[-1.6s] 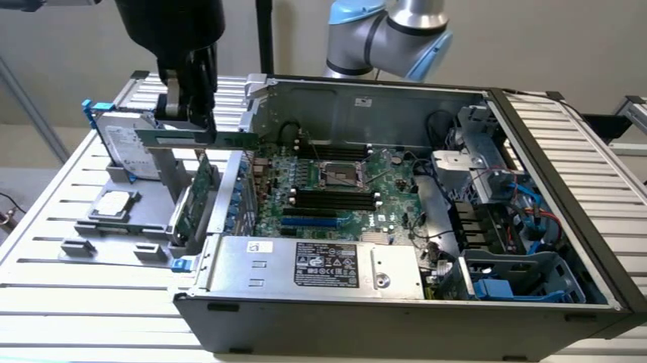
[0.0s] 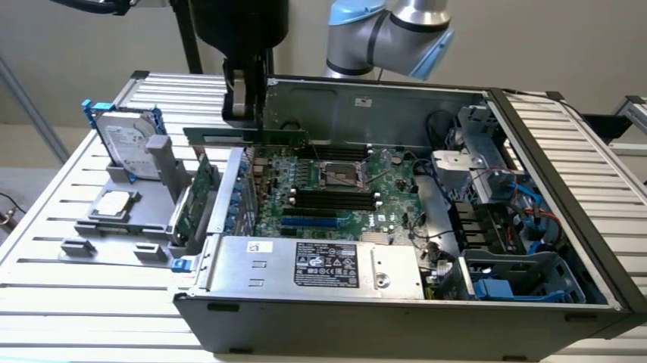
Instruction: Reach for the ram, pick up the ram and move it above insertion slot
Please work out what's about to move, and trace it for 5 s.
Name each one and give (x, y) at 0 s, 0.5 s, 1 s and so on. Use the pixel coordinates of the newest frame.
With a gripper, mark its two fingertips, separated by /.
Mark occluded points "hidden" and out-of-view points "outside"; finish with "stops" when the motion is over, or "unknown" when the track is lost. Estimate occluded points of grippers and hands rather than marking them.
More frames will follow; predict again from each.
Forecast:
green RAM module: (247, 138) (261, 135) (275, 131) (288, 128) (300, 124) (312, 120) (326, 119) (339, 118) (348, 119) stops
gripper: (257, 135)/(257, 137) (272, 133)/(272, 135) (286, 130)/(286, 132) (299, 126)/(299, 128) (310, 121)/(310, 123) (321, 117)/(321, 119) (334, 115)/(334, 116) (350, 115)/(350, 117) (358, 117)/(358, 118) stops

